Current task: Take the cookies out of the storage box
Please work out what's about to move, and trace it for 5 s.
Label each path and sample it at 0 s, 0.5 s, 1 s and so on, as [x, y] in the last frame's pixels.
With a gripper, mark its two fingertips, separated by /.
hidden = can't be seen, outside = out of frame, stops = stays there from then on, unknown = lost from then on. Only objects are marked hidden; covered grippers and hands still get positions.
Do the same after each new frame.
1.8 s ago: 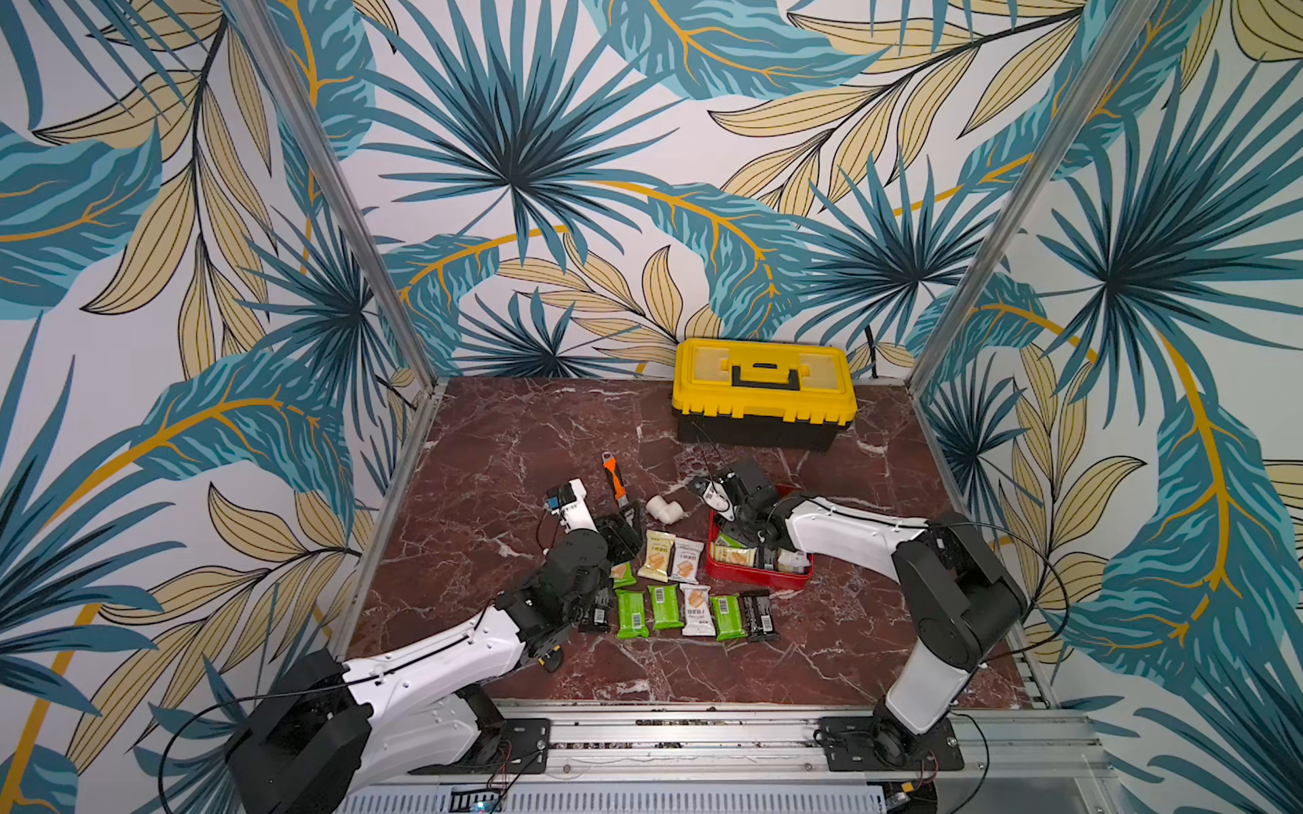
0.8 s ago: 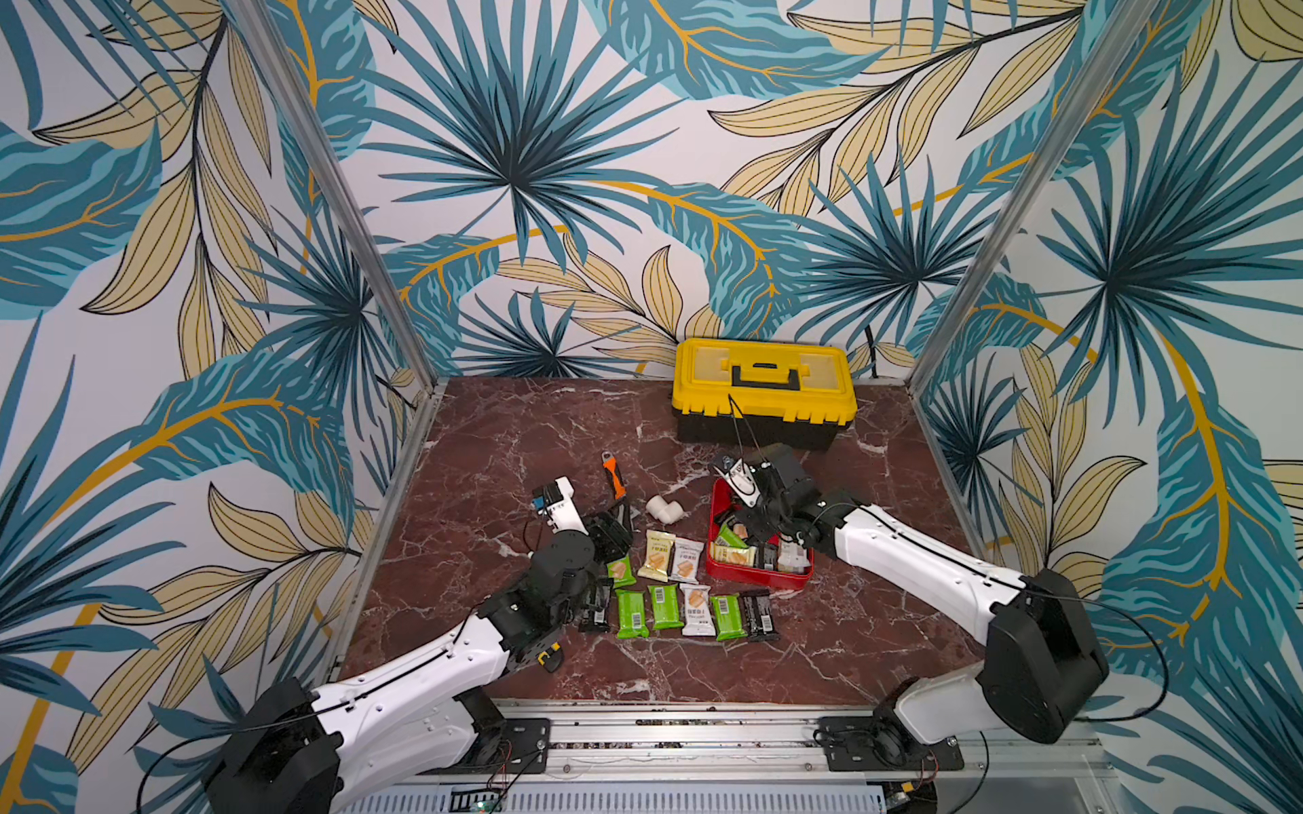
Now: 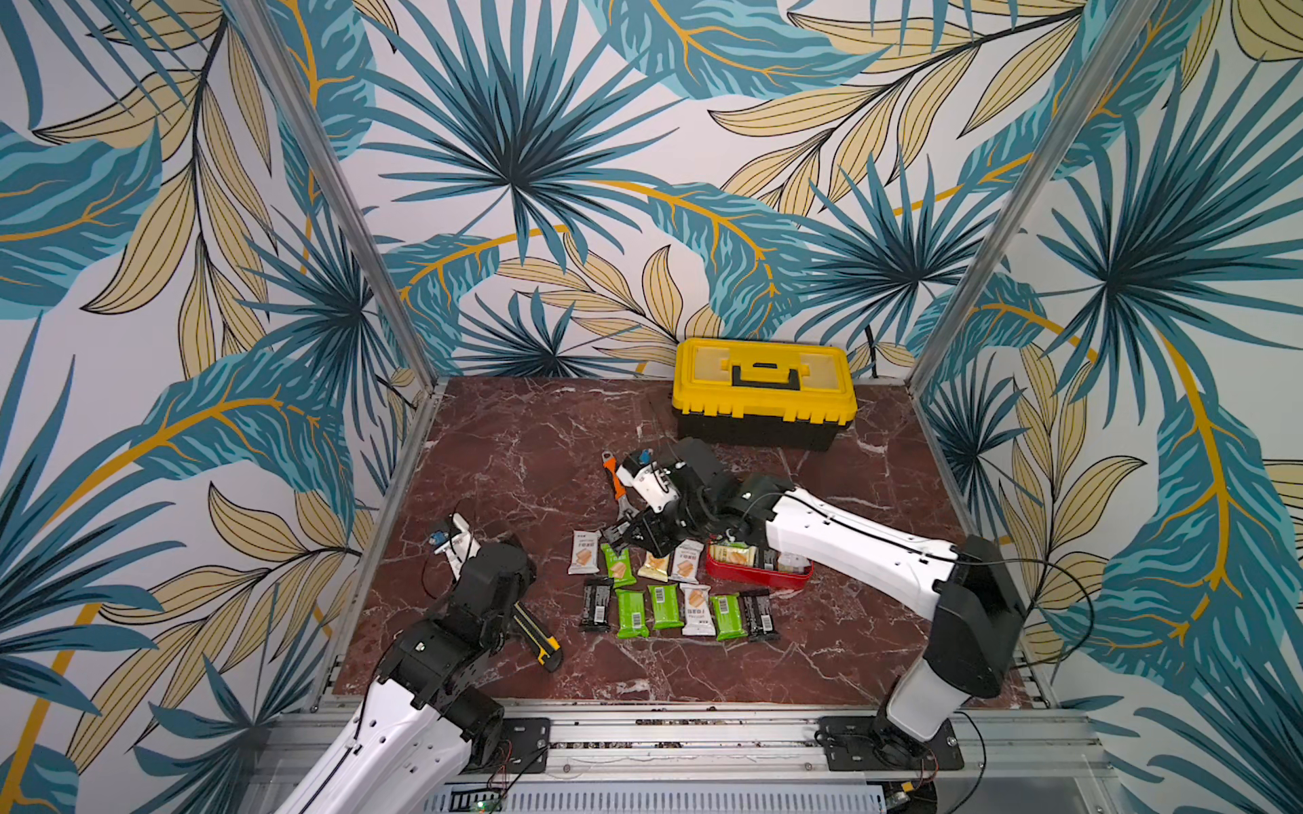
black cookie packet: [621, 533] [568, 590] [566, 598] [564, 604] [564, 604] [564, 604] hidden hidden hidden hidden [564, 604]
black packet with cookie picture: hidden [741, 503] [741, 503] [741, 503] hidden [741, 503] hidden hidden hidden hidden [700, 494]
left gripper: [509, 541]/[529, 566] [495, 556]/[513, 580] [504, 551]/[522, 577] [523, 543]/[542, 568] [588, 520]/[608, 543] [660, 508]/[676, 532] [648, 505]/[663, 529] [633, 507]/[647, 531] [631, 507]/[645, 531] [623, 508]/[638, 532] [575, 518]/[592, 542]
right gripper: [621, 529]/[627, 539] [568, 580]/[576, 588] [571, 565]/[585, 578] [601, 549]/[619, 565] [716, 532]/[733, 542] [751, 534]/[771, 536] [741, 529]/[761, 530] [741, 527]/[757, 525] [742, 523]/[752, 521] [736, 511]/[746, 511] [700, 492]/[706, 502]

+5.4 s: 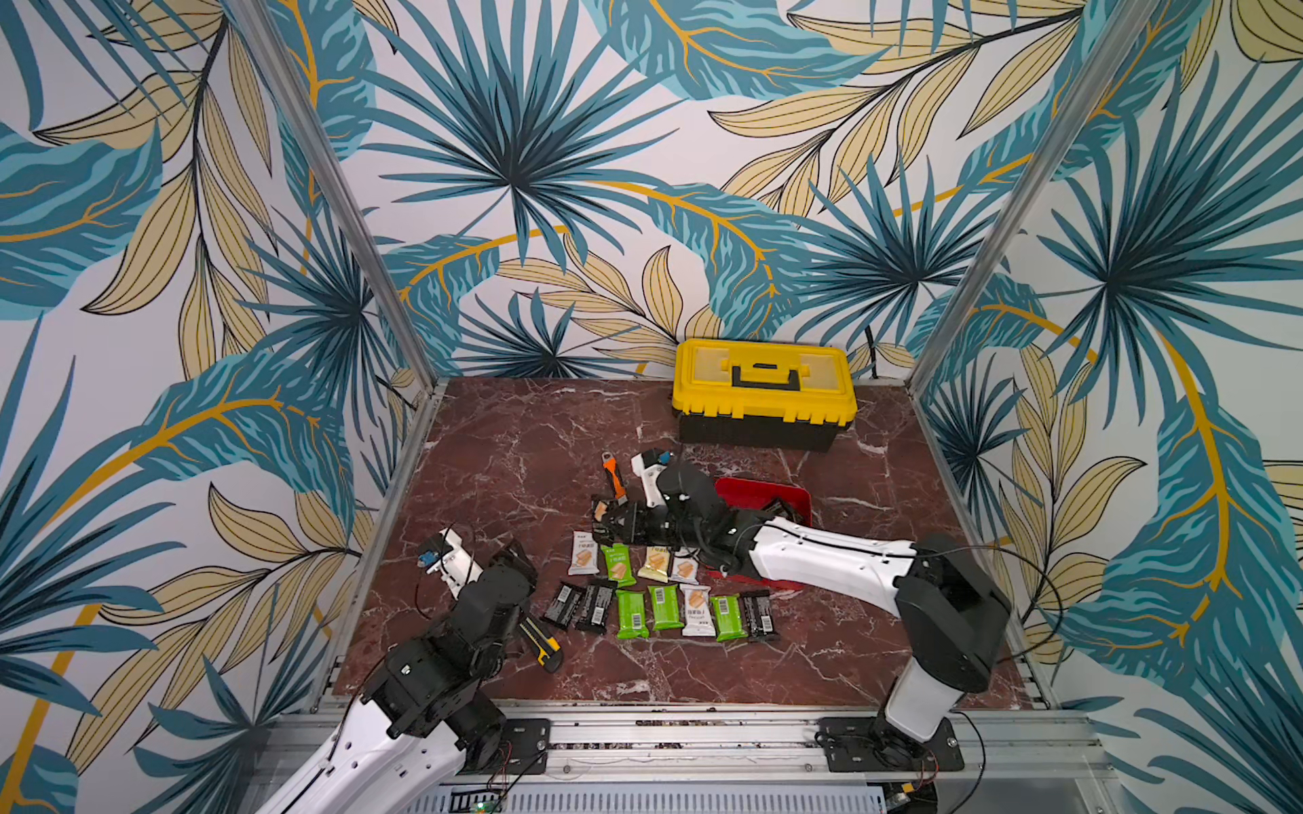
black packet with cookie picture: [603, 515] [537, 537] [546, 551] [548, 555] hidden hidden hidden [548, 556] stops
left gripper: [511, 545]/[531, 570] [495, 560]/[515, 584] [503, 556]/[523, 580] [539, 538]/[558, 567] [636, 532]/[651, 558] [692, 531]/[708, 550] [731, 538]/[750, 548] [770, 545]/[792, 545] [775, 549]/[799, 549] [772, 558]/[799, 553] [768, 558]/[794, 552]
right gripper: [603, 513]/[607, 525] [540, 531]/[544, 543] [544, 543]/[550, 558] [593, 513]/[601, 535] [746, 498]/[751, 522] [798, 509]/[801, 536] [834, 525]/[835, 555] [869, 541]/[869, 574] stops

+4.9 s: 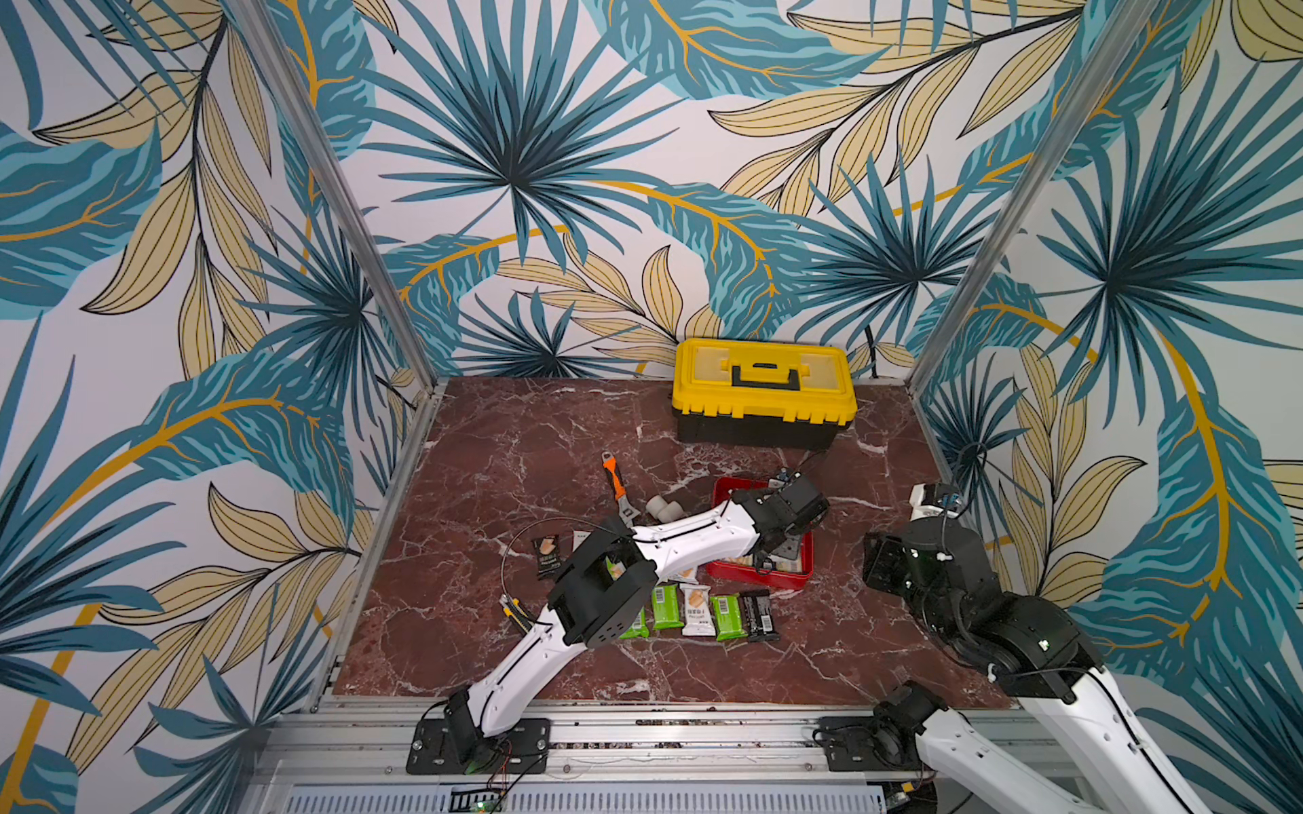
white cookie packet: [788, 551] [790, 551] [792, 551] [792, 551] [792, 551] [792, 551] hidden hidden hidden [607, 665] [607, 665]
left gripper: [768, 558]/[794, 551] [772, 560]/[795, 554] [776, 562]/[796, 556] [779, 563]/[792, 558] [780, 562]/[790, 558] [778, 554]/[788, 550] [774, 535]/[784, 531] [664, 645]/[674, 643] [597, 694]/[607, 692] [598, 690]/[611, 688] [594, 680]/[621, 678]

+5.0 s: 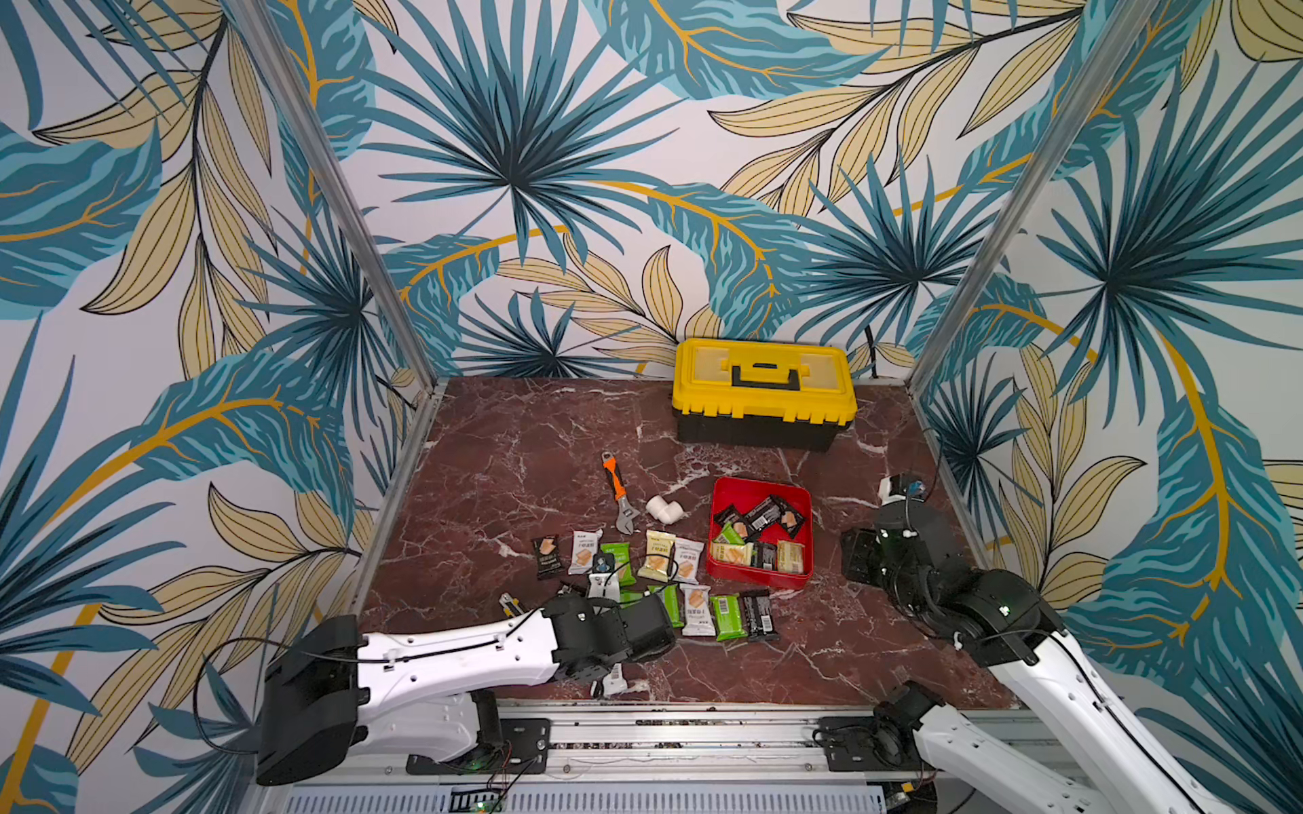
pale yellow cookie packet: [735, 551] [735, 551] [735, 551] [735, 551] [732, 549] [729, 549] [729, 549] [729, 549] [731, 546] [761, 545] [821, 559]
left gripper: [594, 680]/[621, 678] [617, 576]/[638, 592] [627, 541]/[645, 563] [634, 539]/[653, 562] [640, 539]/[658, 561] [641, 537]/[660, 560] [641, 537]/[660, 560] [641, 537]/[660, 560] [641, 537]/[660, 560] [647, 535]/[664, 558] [659, 531]/[676, 555]
right gripper: [847, 537]/[847, 570] [769, 533]/[777, 559] [740, 532]/[750, 556] [734, 535]/[746, 557] [729, 535]/[741, 555] [729, 535]/[739, 553] [729, 536]/[738, 550] [729, 537]/[735, 547] [733, 535]/[739, 545] [768, 536]/[772, 546] [829, 552]/[833, 562]

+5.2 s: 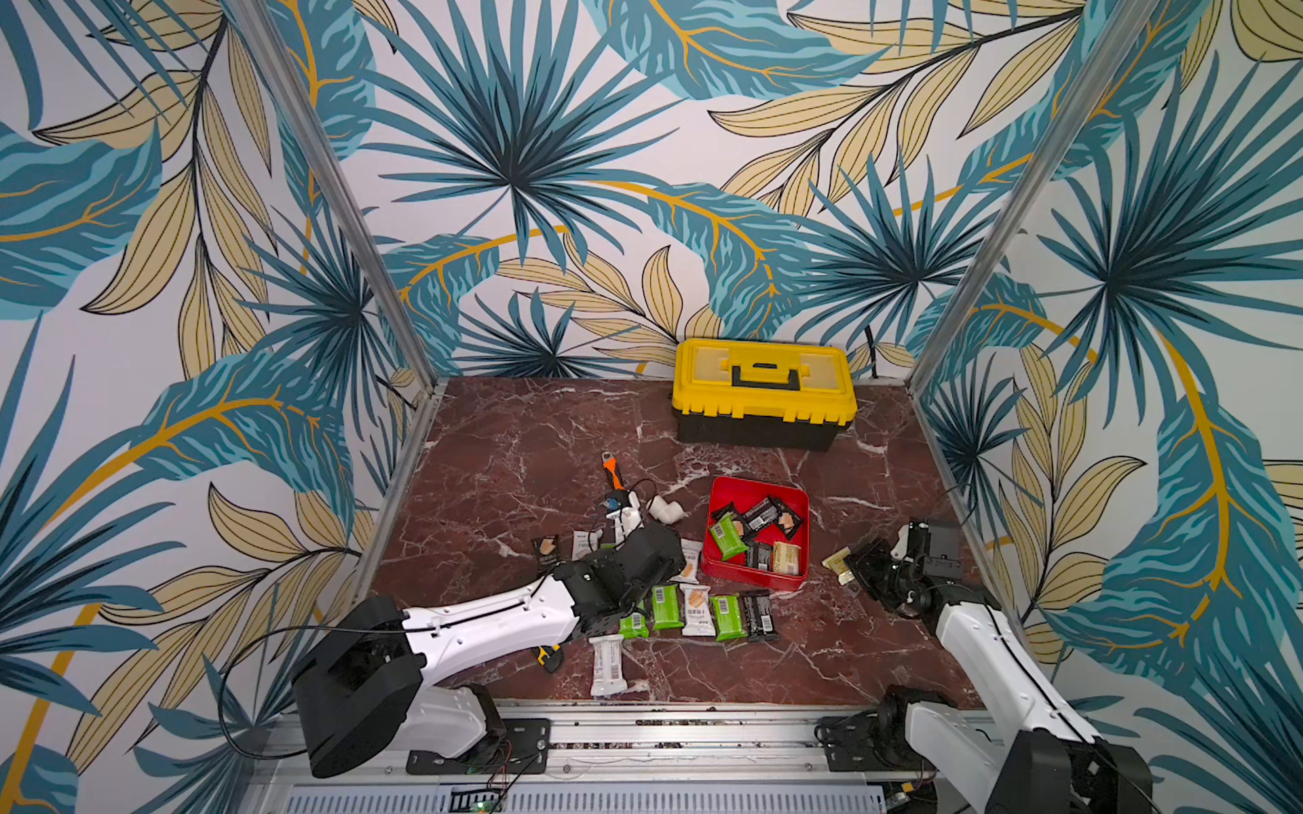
left gripper: [664, 529]/[680, 554] [684, 521]/[699, 547] [693, 516]/[707, 542] [685, 515]/[699, 541] [672, 515]/[686, 541] [663, 516]/[678, 542] stops
right gripper: [849, 558]/[853, 568] [859, 555]/[869, 574] [798, 520]/[807, 543] [756, 516]/[768, 534] [732, 526]/[750, 538] [720, 533]/[739, 542] [719, 536]/[736, 545] [719, 538]/[731, 545] [723, 538]/[733, 544] [730, 535]/[740, 541] [752, 543]/[760, 551]

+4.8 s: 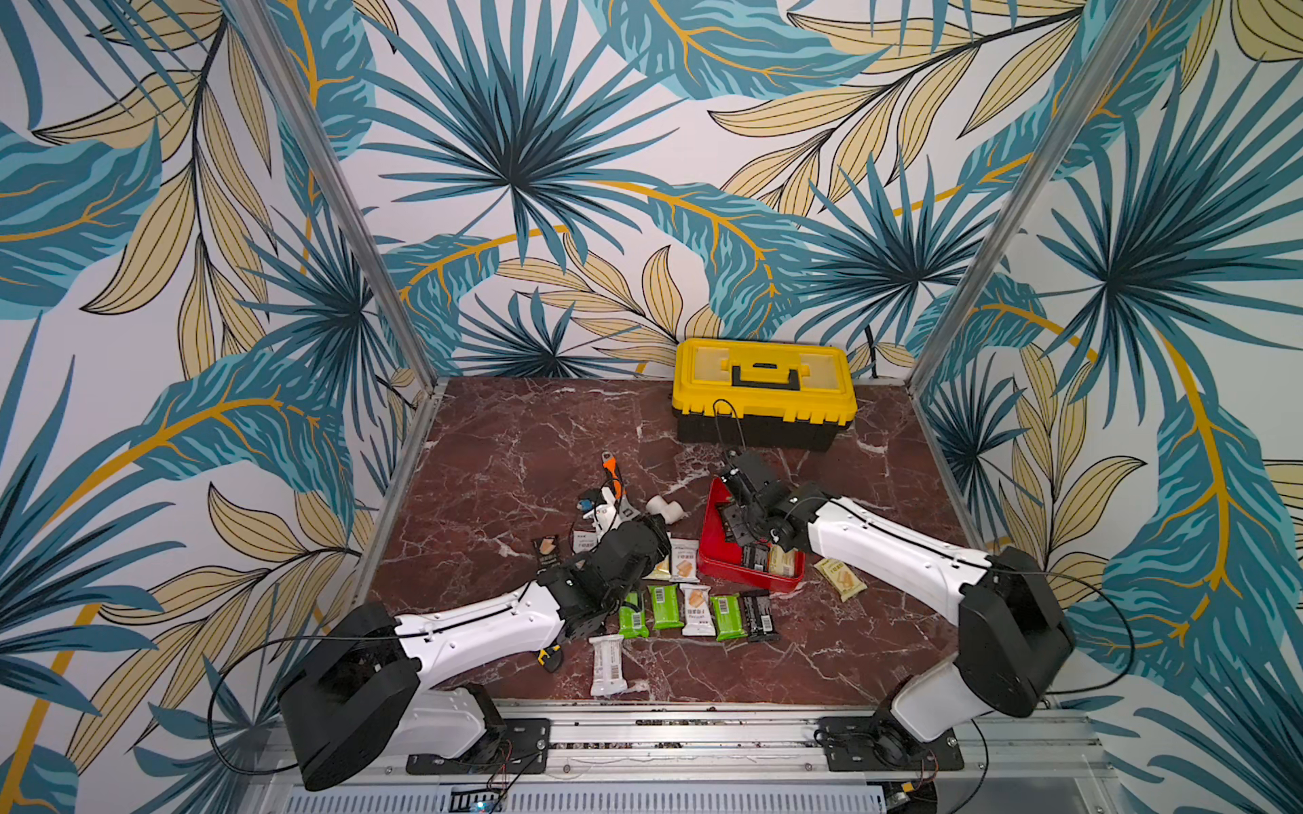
green cookie packet: hidden [784, 558] [793, 594] [797, 608] stops
black packet with cookie picture: [733, 521] [733, 521] [733, 521] [733, 521] [733, 521] [733, 521] [733, 521] [733, 521] [733, 521] [747, 514] [808, 525]
left gripper: [654, 517]/[668, 543] [654, 517]/[668, 543] [656, 518]/[671, 545] [670, 515]/[684, 542] [680, 507]/[694, 536] [676, 498]/[688, 528] [671, 492]/[681, 523] [666, 496]/[676, 526] [662, 501]/[672, 529] [660, 499]/[672, 527] [692, 500]/[698, 530]
right gripper: [735, 533]/[745, 539] [786, 564]/[790, 574] [796, 593]/[800, 604] [783, 569]/[790, 585] [757, 531]/[770, 549] [737, 525]/[754, 536] [725, 521]/[742, 529] [725, 521]/[738, 526] [727, 521]/[737, 525] [743, 514]/[753, 520] [804, 525]/[814, 531]

